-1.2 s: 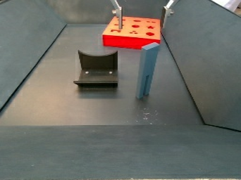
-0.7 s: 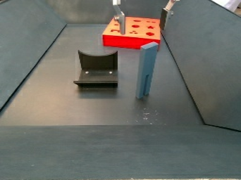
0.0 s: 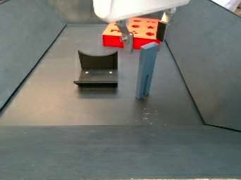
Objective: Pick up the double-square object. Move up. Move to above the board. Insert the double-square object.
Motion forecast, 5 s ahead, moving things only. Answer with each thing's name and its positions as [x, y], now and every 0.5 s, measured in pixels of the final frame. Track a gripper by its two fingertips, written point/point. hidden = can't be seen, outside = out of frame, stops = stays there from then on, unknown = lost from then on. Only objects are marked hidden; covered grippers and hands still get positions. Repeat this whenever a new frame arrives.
blue double-square peg: [146, 70] [146, 70] [146, 70] [146, 69] [146, 67] [146, 65] [151, 46] [155, 27] [154, 8] [147, 1] [141, 0]
gripper: [131, 51]/[158, 41] [134, 62]/[158, 50] [136, 69]/[160, 56] [143, 64]/[154, 58] [144, 64]/[155, 59] [143, 59]/[154, 53] [147, 42]/[159, 37] [154, 18]/[167, 14] outside outside outside

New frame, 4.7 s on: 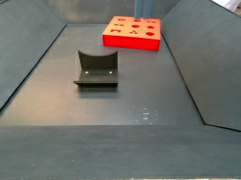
blue double-square peg: [144, 0] [139, 0] hidden [125, 0] [122, 2] [121, 3] [120, 3] [119, 3] [120, 4] [120, 10] [120, 16]
gripper: outside outside outside outside outside outside outside outside outside [115, 2]/[124, 3] [116, 9]/[124, 10]

